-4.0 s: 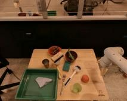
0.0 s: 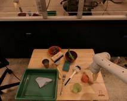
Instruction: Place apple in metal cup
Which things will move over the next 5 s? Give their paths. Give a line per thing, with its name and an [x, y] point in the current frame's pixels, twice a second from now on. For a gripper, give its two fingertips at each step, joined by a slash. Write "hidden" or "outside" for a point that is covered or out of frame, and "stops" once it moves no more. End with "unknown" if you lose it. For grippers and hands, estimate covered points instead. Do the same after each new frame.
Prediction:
red apple: [85, 79] [85, 79] [85, 79] [85, 78] [85, 77] [85, 76] [85, 75] [85, 74] [85, 73] [85, 72] [84, 72]
robot's right gripper: [93, 80]/[85, 70] [93, 81]/[83, 71] [92, 83]/[79, 75] [91, 83]/[79, 76] [91, 83]/[79, 75] [91, 83]/[78, 76] [90, 83]/[79, 76] [88, 81]/[81, 77] [87, 80]/[82, 77] [86, 77]/[85, 76] [86, 74]/[85, 73]

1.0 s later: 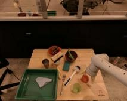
red apple: [85, 79] [85, 78] [85, 77] [85, 76] [85, 75] [85, 74] [85, 73] [85, 72] [84, 72] [84, 71] [84, 70]
robot's right gripper: [92, 83]/[79, 75] [91, 83]/[79, 76] [91, 83]/[79, 75] [91, 83]/[78, 76] [90, 83]/[79, 76] [88, 81]/[81, 77] [87, 80]/[82, 77] [86, 77]/[85, 76] [86, 74]/[85, 73] [84, 72]/[82, 71] [83, 70]/[81, 70]

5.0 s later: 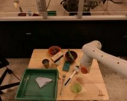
red apple: [84, 70] [81, 68] [78, 67] [75, 65] [72, 63] [69, 62] [66, 60] [63, 59] [60, 57] [57, 55] [55, 55]
robot's right gripper: [83, 70]/[81, 70] [78, 68]/[77, 67] [74, 66]/[73, 65] [71, 63]/[70, 63] [67, 62]/[66, 62] [63, 61]/[61, 61] [62, 60]/[56, 60] [57, 59]/[55, 59] [57, 58]/[55, 58] [56, 57]/[54, 57] [54, 57]/[52, 57]

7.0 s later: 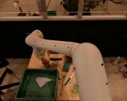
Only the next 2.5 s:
robot's right gripper: [43, 61]/[41, 61] [44, 61]/[43, 61] [44, 61]/[43, 60] [46, 61]/[42, 60] [50, 61]/[38, 58] [51, 61]/[38, 58]

